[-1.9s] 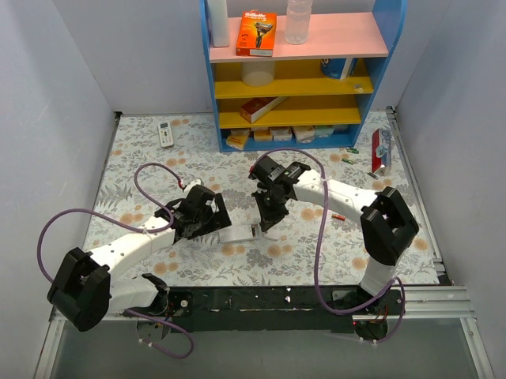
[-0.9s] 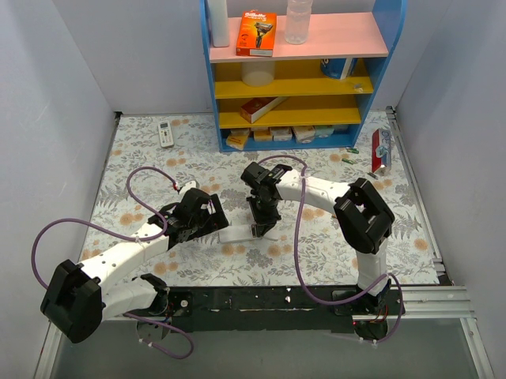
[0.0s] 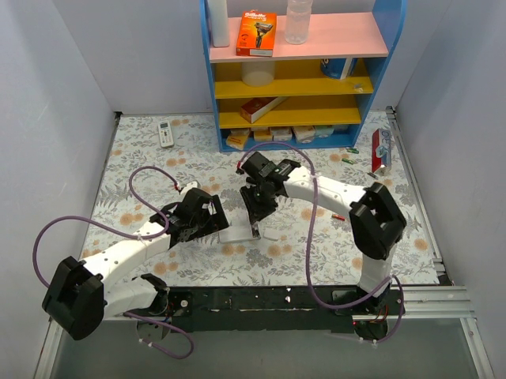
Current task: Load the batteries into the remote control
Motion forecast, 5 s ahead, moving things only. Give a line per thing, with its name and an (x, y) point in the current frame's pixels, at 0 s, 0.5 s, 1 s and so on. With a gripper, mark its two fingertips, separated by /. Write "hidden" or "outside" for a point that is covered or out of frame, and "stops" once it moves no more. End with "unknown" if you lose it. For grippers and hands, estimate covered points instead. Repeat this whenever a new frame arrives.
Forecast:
robot's left gripper: (201, 232)/(227, 223) (207, 232)/(234, 225) (207, 235)/(234, 228) (206, 235)/(233, 229) (207, 236)/(233, 229) (209, 232)/(236, 228) (216, 238)/(235, 235) (219, 238)/(233, 235) stops
robot's right gripper: (251, 222)/(257, 220) (263, 231)/(265, 227) (258, 237)/(260, 233) (258, 238)/(259, 235) (257, 235)/(258, 234) (257, 234)/(257, 233) (255, 234)/(255, 233) (252, 233)/(252, 233) (253, 230)/(255, 229) (242, 218)/(244, 217) (242, 223)/(243, 222)

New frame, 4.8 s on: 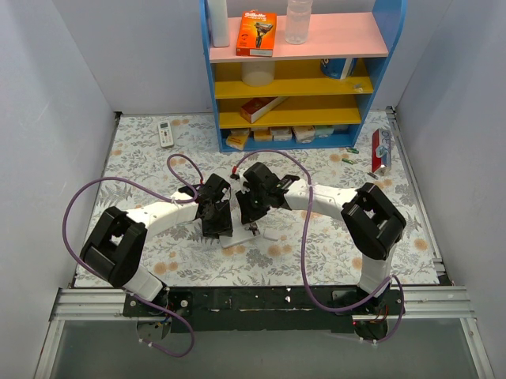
robot's right gripper: (243, 222)/(244, 221) (242, 224)/(243, 224) (244, 228)/(244, 228) (244, 229)/(244, 229) (248, 231)/(248, 231) (252, 228)/(252, 228) (255, 226)/(260, 220) (254, 233)/(261, 228) (256, 232)/(262, 227) (257, 227)/(259, 224) (256, 233)/(257, 231)

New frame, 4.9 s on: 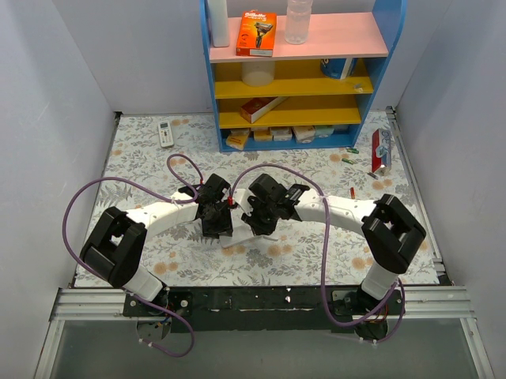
robot's left gripper: (219, 237)/(231, 234) (219, 237)/(231, 234) (219, 237)/(231, 234) (219, 237)/(231, 234) (219, 237)/(231, 234) (216, 236)/(234, 232) (200, 231)/(227, 222) stops
robot's right gripper: (256, 233)/(257, 231) (256, 232)/(256, 230) (256, 233)/(256, 231) (255, 231)/(255, 231) (254, 229)/(255, 229) (259, 221)/(272, 213) (270, 239)/(286, 235) (264, 239)/(284, 234) (275, 233)/(295, 229) (288, 230)/(310, 230) (286, 227)/(307, 230)

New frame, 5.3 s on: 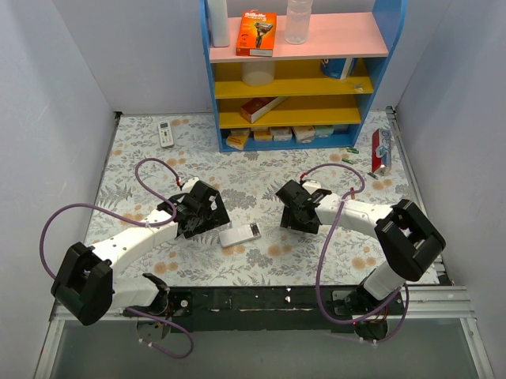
robot's left gripper: (198, 231)/(225, 220) (199, 230)/(226, 220) (202, 232)/(228, 222) (205, 236)/(231, 224) (210, 243)/(233, 232) (211, 241)/(230, 234) (214, 237)/(231, 231) (214, 229)/(230, 223) (204, 232)/(228, 223) (211, 238)/(231, 231) (219, 237)/(232, 232)
robot's right gripper: (288, 226)/(306, 230) (291, 228)/(305, 231) (290, 229)/(303, 225) (269, 220)/(273, 208) (263, 225)/(264, 212) (260, 230)/(260, 217) (261, 233)/(260, 220) (260, 234)/(259, 221) (261, 234)/(260, 221) (260, 236)/(258, 223) (258, 240)/(257, 226)

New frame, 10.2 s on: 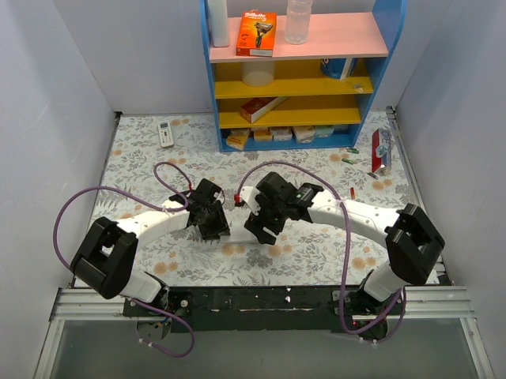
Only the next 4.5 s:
robot's left gripper: (219, 237)/(229, 233) (218, 239)/(229, 234) (218, 239)/(229, 234) (219, 239)/(229, 235) (219, 239)/(229, 235) (219, 239)/(230, 235) (221, 239)/(230, 236) (217, 240)/(235, 233) (187, 191)/(215, 179) (109, 155)/(137, 136)
robot's right gripper: (259, 242)/(266, 224) (255, 224)/(267, 218) (257, 230)/(266, 227) (260, 235)/(267, 232) (258, 230)/(265, 228) (257, 231)/(262, 229) (257, 231)/(260, 230) (252, 228)/(260, 226) (307, 153)/(332, 155) (365, 133)/(398, 139)

